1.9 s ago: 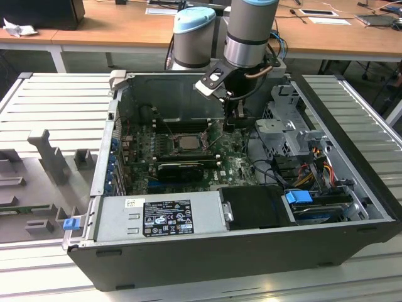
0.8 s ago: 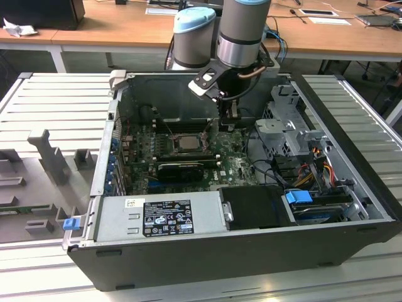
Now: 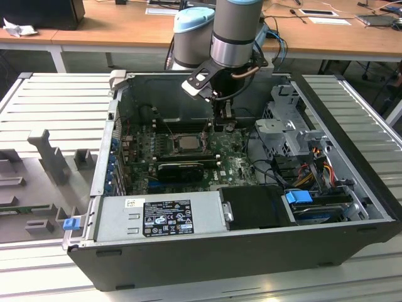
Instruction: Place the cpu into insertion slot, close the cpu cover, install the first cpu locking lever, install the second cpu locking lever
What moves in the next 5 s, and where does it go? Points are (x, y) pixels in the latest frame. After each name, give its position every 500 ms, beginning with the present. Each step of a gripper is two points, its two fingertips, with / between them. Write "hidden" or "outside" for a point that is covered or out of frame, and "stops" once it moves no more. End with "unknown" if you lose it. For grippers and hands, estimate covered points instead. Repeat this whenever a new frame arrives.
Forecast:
metal cpu cover: (207, 132) (206, 132) (205, 132) (204, 132) (203, 132) (203, 132) (200, 134) (195, 138) (191, 141) stops
gripper: (220, 138)/(220, 138) (218, 138)/(218, 138) (217, 138)/(217, 138) (216, 138)/(216, 138) (216, 138)/(216, 138) (215, 138)/(215, 138) (214, 138)/(214, 138) (213, 139)/(213, 138) (212, 139)/(212, 138) (211, 140)/(211, 140) (208, 143)/(208, 143)

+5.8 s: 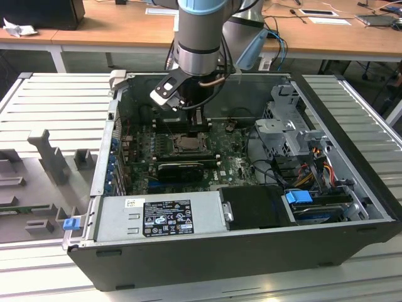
gripper: (194, 145)/(194, 145) (193, 145)/(192, 145) (192, 145)/(192, 145) (192, 144)/(192, 144) (192, 144)/(192, 144) (192, 143)/(192, 143) (192, 142)/(192, 142) (192, 141)/(192, 141) (192, 138)/(192, 138) (192, 134)/(192, 134) (192, 130)/(192, 130)

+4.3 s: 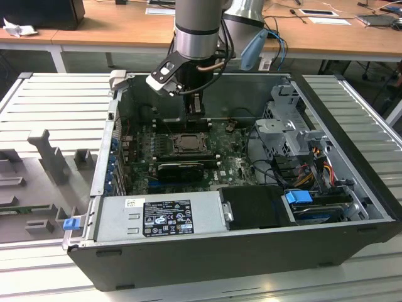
gripper: (192, 136)/(192, 136) (192, 132)/(192, 132) (192, 128)/(192, 128) stops

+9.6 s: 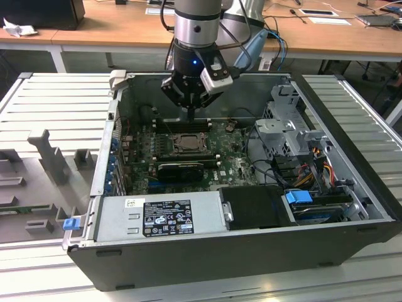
gripper: (192, 129)/(192, 129) (192, 129)/(192, 129) (192, 129)/(192, 129) (192, 129)/(191, 129) (187, 129)/(187, 129) (184, 129)/(184, 129) (180, 130)/(179, 130) (173, 130)/(172, 130) (163, 128)/(163, 129) stops

